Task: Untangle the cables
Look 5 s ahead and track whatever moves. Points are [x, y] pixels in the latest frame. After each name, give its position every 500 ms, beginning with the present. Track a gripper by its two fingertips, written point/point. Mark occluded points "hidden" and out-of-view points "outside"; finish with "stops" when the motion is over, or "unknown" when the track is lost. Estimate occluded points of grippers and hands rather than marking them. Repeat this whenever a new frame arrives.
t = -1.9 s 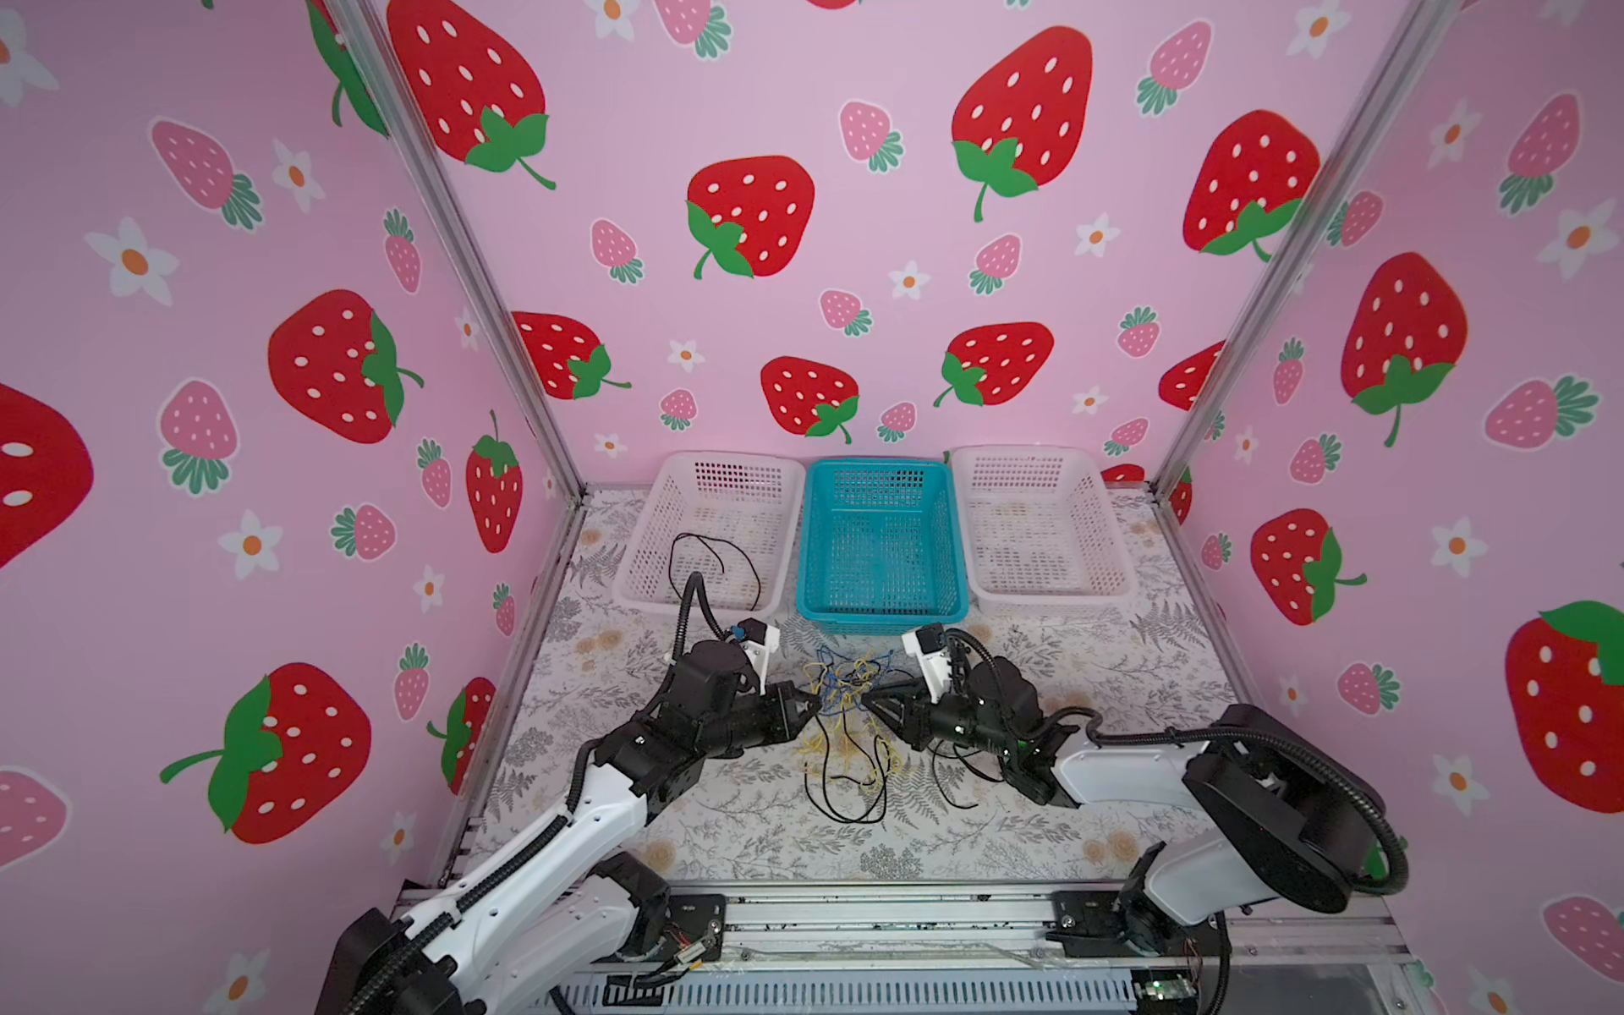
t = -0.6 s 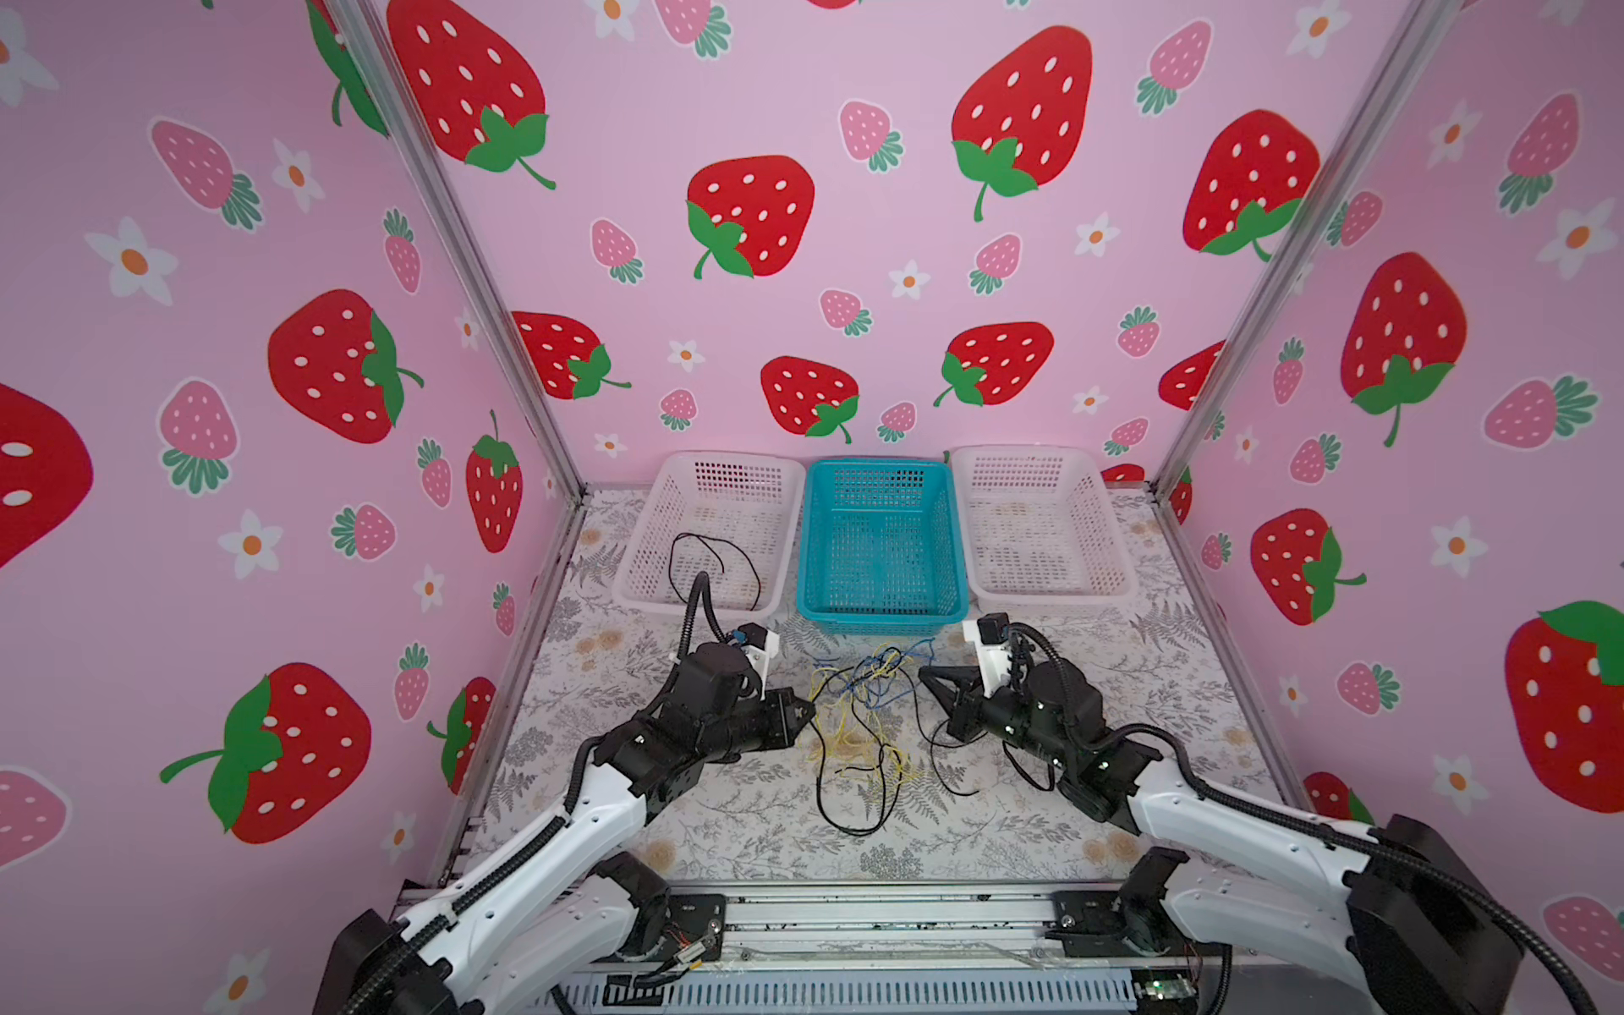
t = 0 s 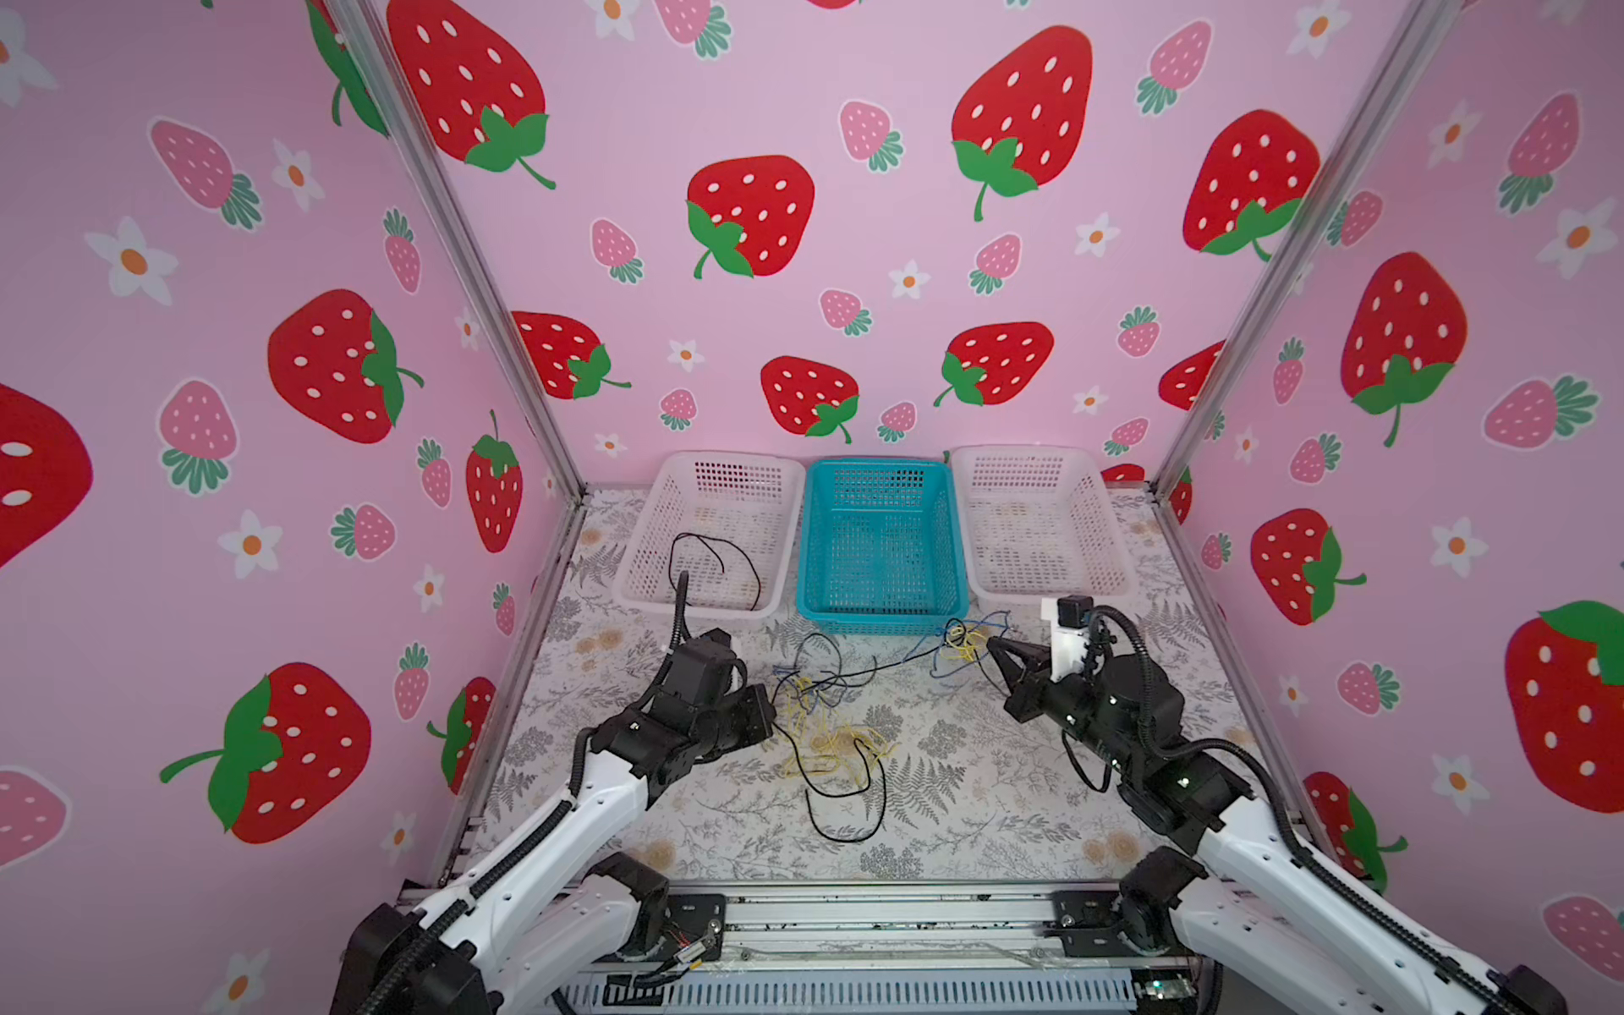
blue cable: [972, 639] [1033, 620] [1094, 601] [1155, 581] [1092, 585] [1067, 586] [1059, 587] [1048, 591] [1028, 597] [966, 616] [930, 625]
yellow cable: [962, 645] [1016, 621] [1070, 597] [1124, 573] [1064, 585] [1038, 588] [1028, 592] [1020, 596] [1003, 602] [954, 618] [916, 626]
black cable: [908, 662] [944, 653] [979, 644] [1015, 634] [985, 635] [967, 638] [964, 638] [963, 629] [945, 618] [864, 598] [831, 602]
robot's left gripper: [770, 713]/[773, 712] [767, 723]/[770, 722] [772, 725]/[775, 724] [770, 726]/[783, 721] [749, 681]/[795, 669] [773, 635]/[831, 662] [832, 620]/[878, 670] [858, 636]/[862, 641] [836, 622]/[837, 624] [765, 568]/[767, 570] [717, 537]/[720, 540]
robot's right gripper: [992, 641]/[993, 640] [1050, 601]/[1052, 601] [1114, 585]/[1115, 584] [1183, 574]/[1184, 572] [1106, 578]/[1107, 577] [1089, 578]/[1090, 576] [1080, 582]/[1081, 580] [1076, 585]/[1077, 583] [1045, 588]/[1046, 587] [987, 615]/[988, 615] [961, 636]/[963, 636]

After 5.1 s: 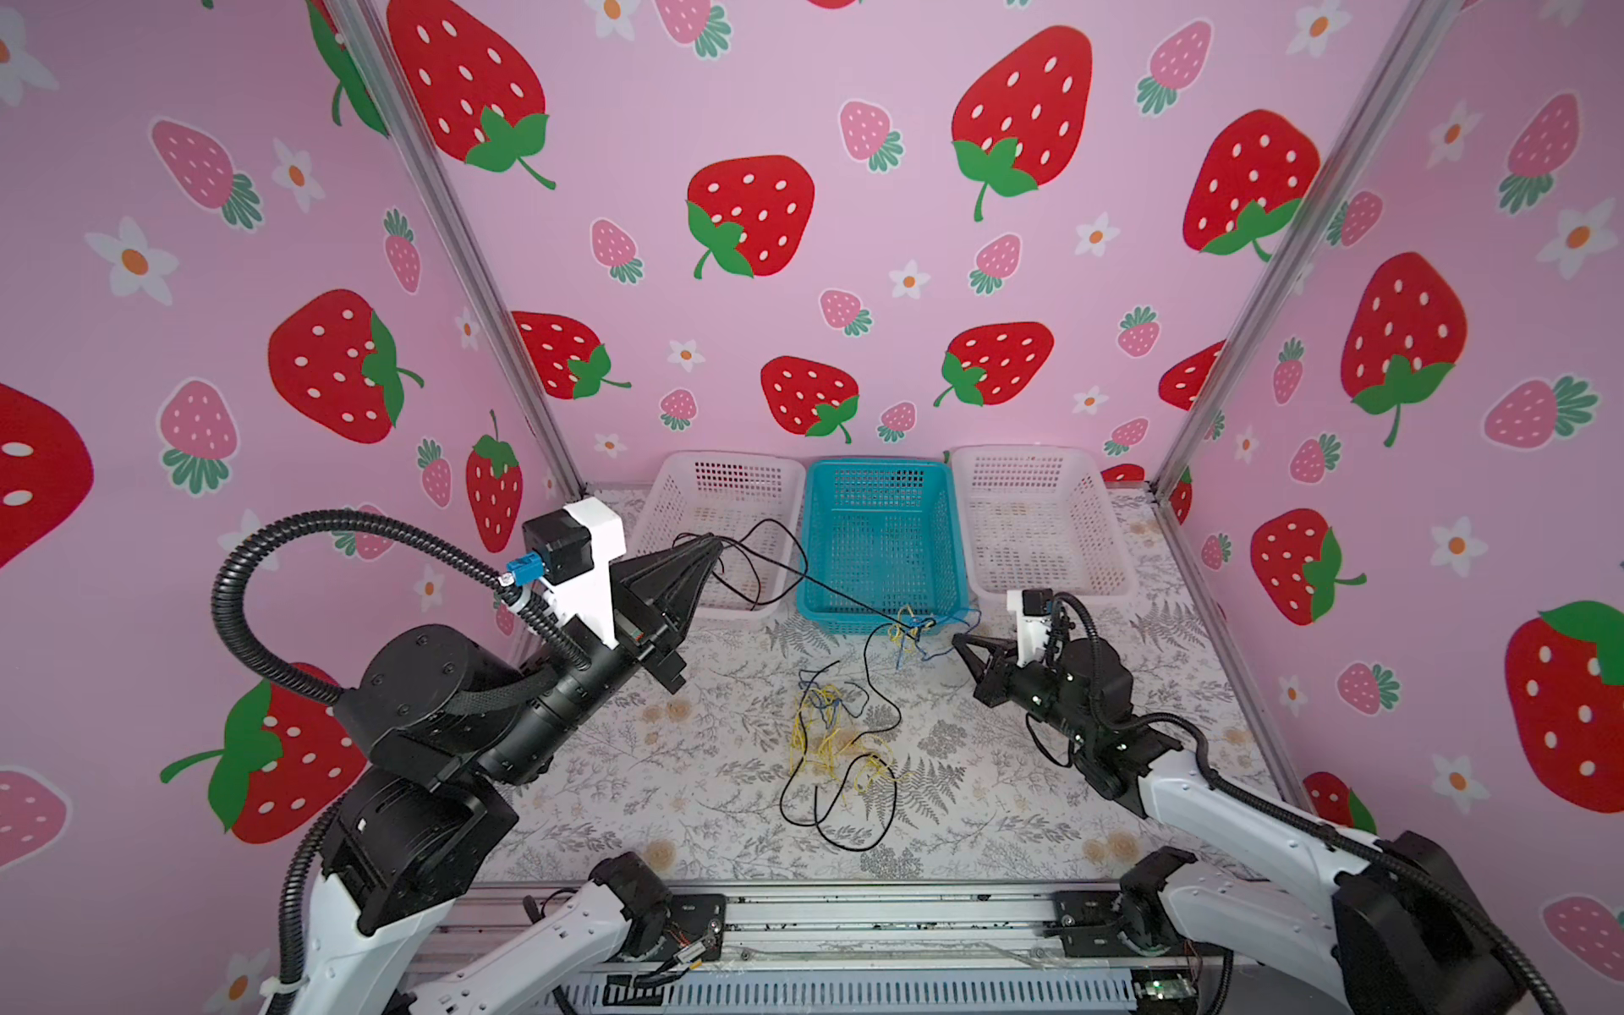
blue cable: [924, 627] [928, 652] [919, 665] [914, 647] [903, 660] [899, 668] [899, 673] [888, 681] [867, 696] stops
yellow cable: [908, 627] [906, 654] [908, 672] [906, 651] [892, 673] [886, 672] [888, 672] [864, 687] [848, 708] stops
black cable: [827, 604] [819, 627] [841, 654] [850, 666] [832, 700] [827, 711] [825, 711] [816, 715] [812, 727] [816, 733] [819, 740]
robot's left gripper: [714, 538]/[717, 540] [701, 565]/[703, 567] [776, 632]/[780, 635] [764, 625]/[823, 666] [817, 631]/[866, 667] [862, 660]/[887, 683] [873, 681]/[876, 685] [841, 687]/[845, 691] [828, 706]/[833, 710] [831, 720]/[835, 724] [831, 720]/[835, 725]
robot's right gripper: [958, 639]/[959, 638] [953, 651]/[954, 651] [950, 665]/[951, 664] [963, 640]/[964, 639] [928, 659]/[929, 657] [921, 661]/[922, 660] [927, 663]/[928, 661] [940, 673]/[941, 672] [931, 682]/[949, 653] [887, 697]/[900, 671] [882, 699]/[886, 689]

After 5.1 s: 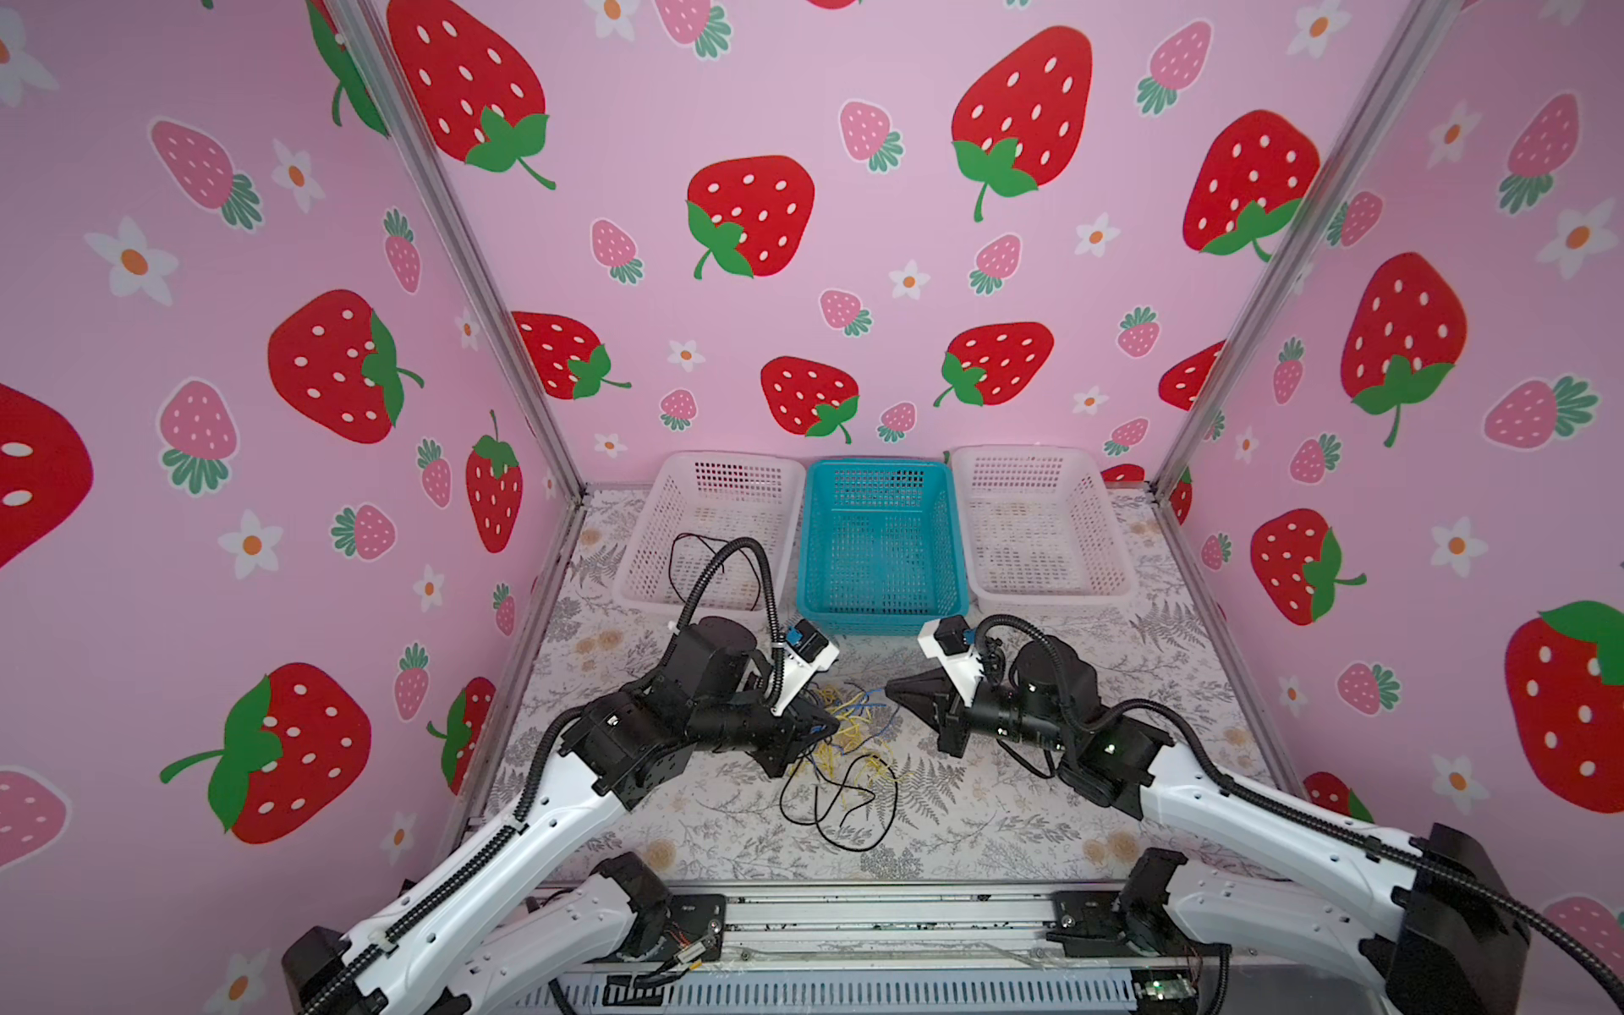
blue cable: [858, 703] [870, 693] [878, 685] [891, 673] [903, 662] [916, 652] [931, 650] [930, 656] [916, 689] [902, 726] [897, 717]
yellow cable: [848, 716] [855, 695] [865, 672] [874, 659] [883, 645] [895, 635] [915, 638] [919, 652] [905, 695] [890, 737] [884, 720]
black cable: [820, 741] [832, 743] [832, 731] [830, 719] [829, 707] [832, 699] [858, 705] [872, 719] [874, 747] [871, 775] [864, 768]
robot's left gripper: [832, 721]/[836, 726] [819, 702]/[847, 734] [833, 717]/[835, 719] [829, 708]/[844, 726] [831, 722]/[833, 724] [789, 691]/[790, 693] [791, 685]/[792, 687] [816, 665]/[846, 710] [849, 663]/[877, 704] [865, 682]/[887, 716] [857, 692]/[880, 705]
robot's right gripper: [885, 693]/[886, 690] [909, 671]/[910, 669] [932, 652]/[933, 650] [968, 629]/[970, 627] [976, 616]/[978, 614] [954, 627]/[955, 627] [956, 630]/[957, 629] [974, 624]/[975, 624] [932, 656]/[932, 655] [917, 678]/[917, 676] [920, 671]/[920, 668]

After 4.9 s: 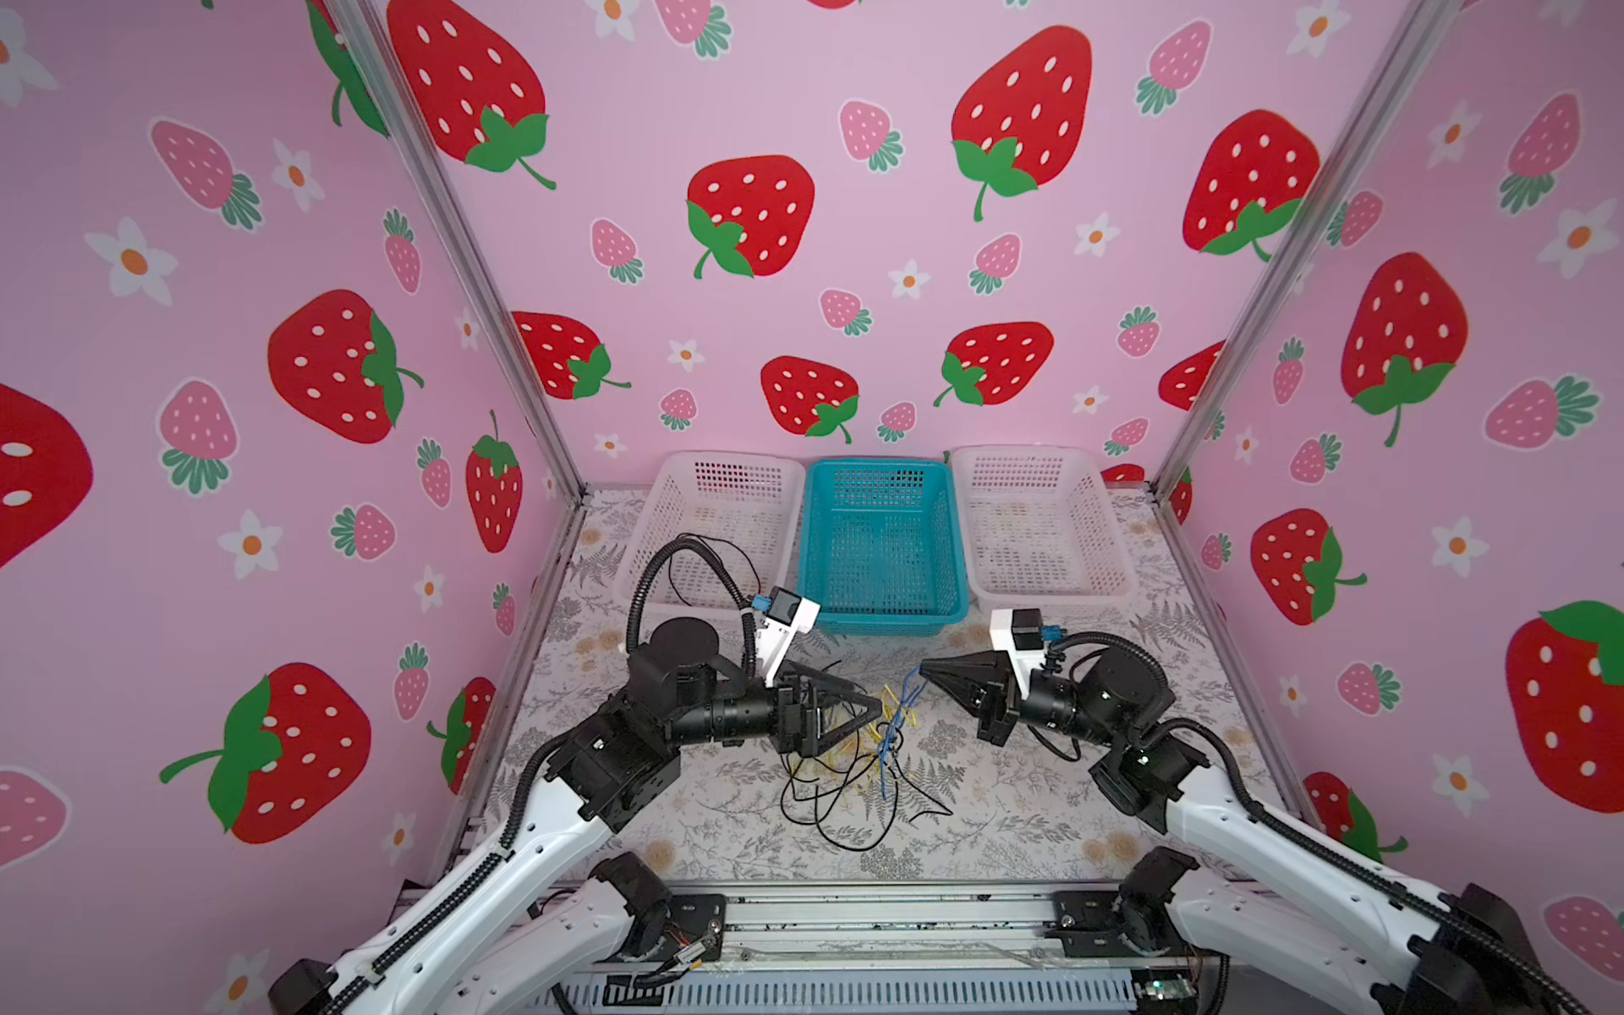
blue cable: [898, 718] [891, 713] [891, 700] [931, 679] [946, 703] [908, 746] [916, 775] [914, 779] [904, 753] [1003, 770] [958, 753]
yellow cable: [886, 721] [875, 718] [868, 705] [789, 674] [728, 604] [764, 566] [828, 573] [832, 566] [844, 554] [852, 532] [876, 558]
black cable: [865, 769] [860, 766] [850, 764] [845, 719] [843, 703] [827, 700] [851, 722] [862, 721] [898, 669] [970, 684] [966, 656]
robot's left gripper: [853, 688]/[879, 707] [863, 704]/[878, 707] [861, 709]/[862, 709] [758, 683]/[760, 683] [712, 629]/[715, 630] [740, 589]/[743, 590] [805, 590]/[807, 590] [809, 582]/[811, 582] [819, 563]/[821, 564] [832, 541]/[834, 541] [831, 545]/[870, 548]
robot's right gripper: [920, 670]/[921, 667] [920, 666]/[921, 664] [935, 655]/[936, 653] [982, 658]/[984, 657] [990, 687]/[991, 686] [951, 701]/[965, 691] [880, 688]/[894, 656] [857, 706]/[857, 704] [931, 670]/[932, 667] [1029, 646]/[1030, 643] [1024, 635]/[1026, 632]

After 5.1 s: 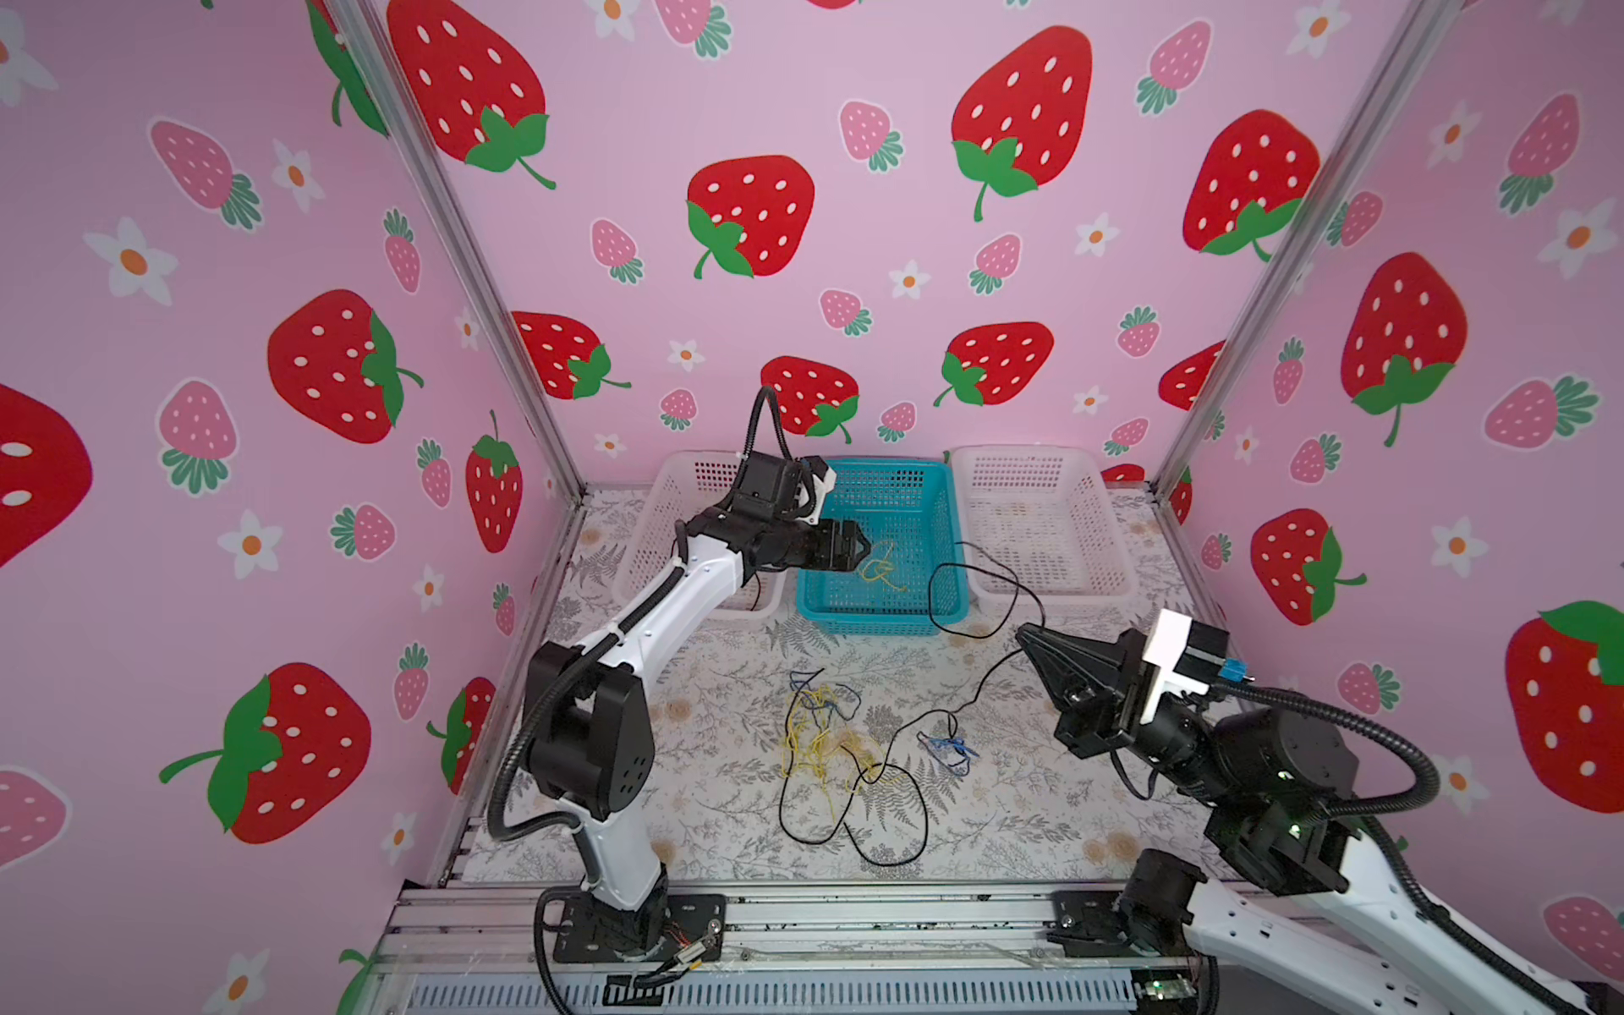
blue cable: [946, 749] [979, 731] [941, 738] [946, 728] [946, 728] [946, 728] [919, 718] [842, 694] [843, 686] [770, 674] [728, 660]
black cable: [964, 650] [964, 650] [949, 637] [944, 637] [937, 639] [936, 639] [932, 640] [934, 642] [949, 657] [949, 651] [957, 635]
robot's left gripper: [825, 546]/[871, 549] [844, 643]/[891, 652] [884, 694]/[920, 711] [900, 715]/[931, 716] [911, 720]/[929, 719] [922, 719]/[932, 718] [918, 722]/[919, 722] [832, 706]/[833, 706] [769, 720]/[771, 721] [687, 718]/[689, 719] [660, 701]/[663, 702]
robot's right gripper: [1016, 630]/[1018, 627] [998, 617]/[1000, 614] [984, 607]/[986, 605] [974, 602]/[975, 599] [967, 605]/[969, 602] [965, 606]/[967, 603] [970, 602]/[972, 599] [1041, 579]/[1044, 579] [1125, 591]/[1127, 591] [1150, 603]/[1152, 604] [1136, 597]/[1137, 598]

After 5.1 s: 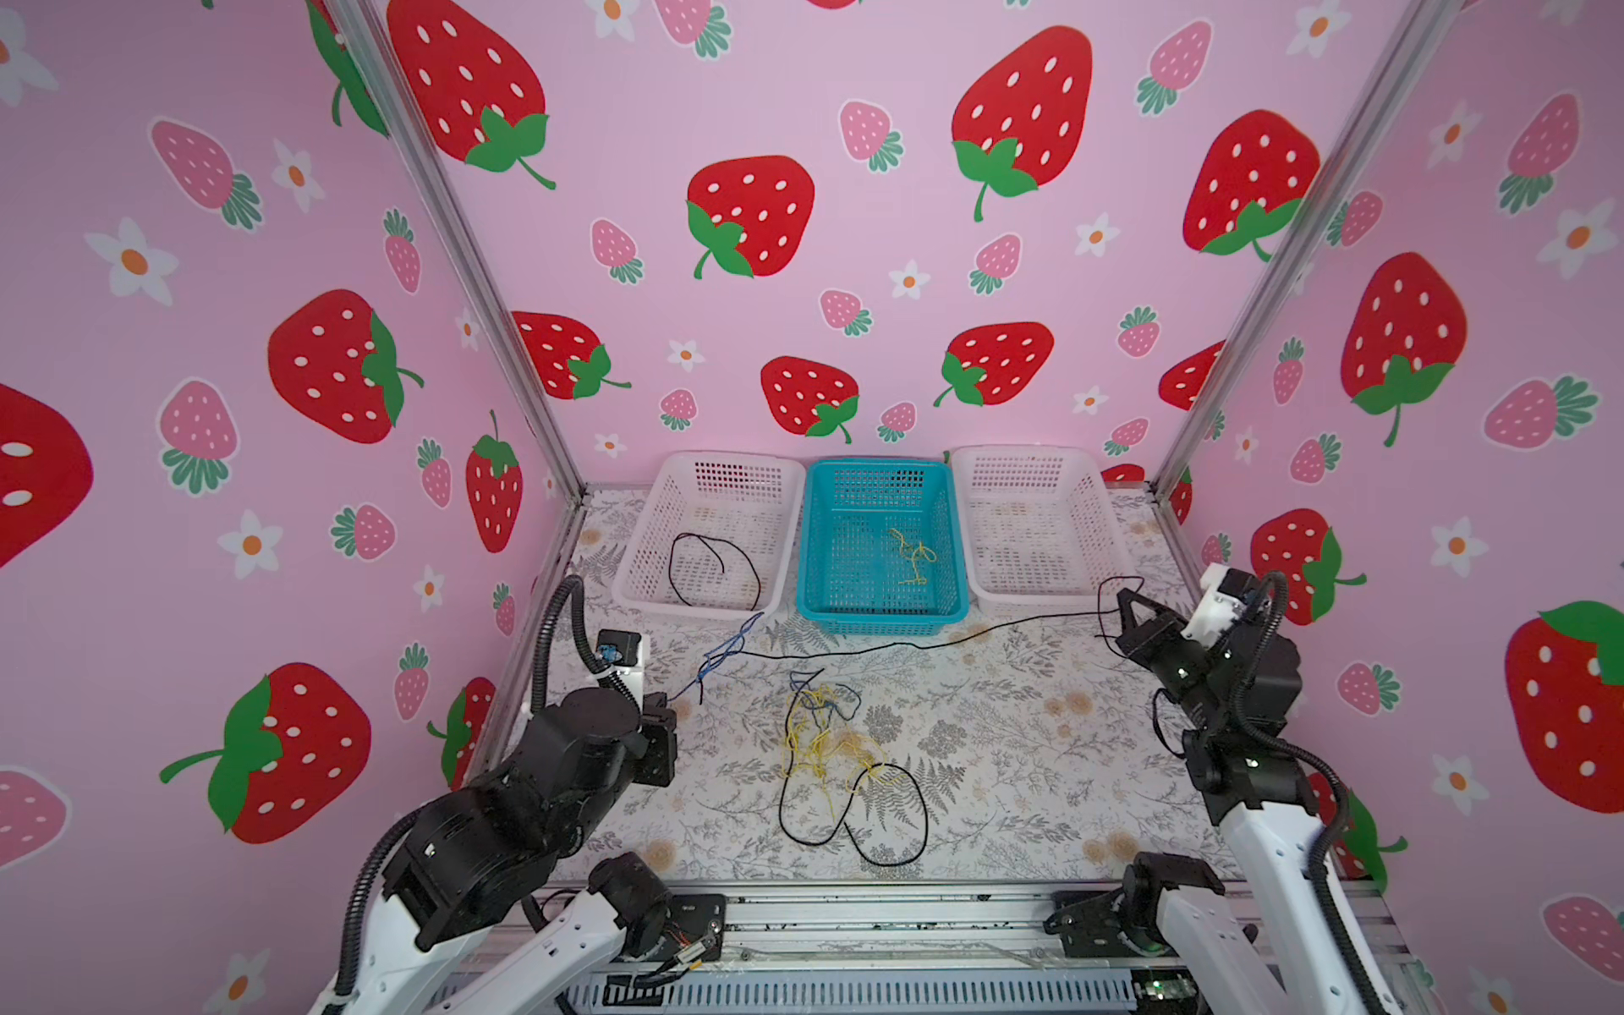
blue cable: [721, 657] [799, 650] [863, 629] [861, 632] [861, 634] [860, 640] [854, 625] [848, 593] [851, 556] [972, 469] [1025, 480]
black cable: [959, 632] [934, 667] [934, 660] [934, 660] [932, 660] [930, 660] [932, 662] [938, 665] stops
robot's left gripper: [663, 698]/[665, 699] [744, 676]/[746, 677] [811, 660]/[812, 660] [808, 668]/[810, 669] [804, 665]/[806, 665] [802, 676]/[804, 677] [792, 682]/[793, 683] [732, 673]/[734, 674] [793, 600]/[794, 601] [925, 492]/[926, 493] [992, 504]/[994, 504]
robot's right gripper: [1122, 593]/[1124, 594] [1023, 620]/[1035, 620] [925, 680]/[942, 660] [904, 672]/[926, 641] [894, 663]/[918, 635] [897, 641]/[908, 629] [908, 631]/[910, 629] [982, 651]/[984, 650] [969, 677]/[1002, 662] [1030, 668]/[1086, 665] [1039, 669]/[1095, 668]

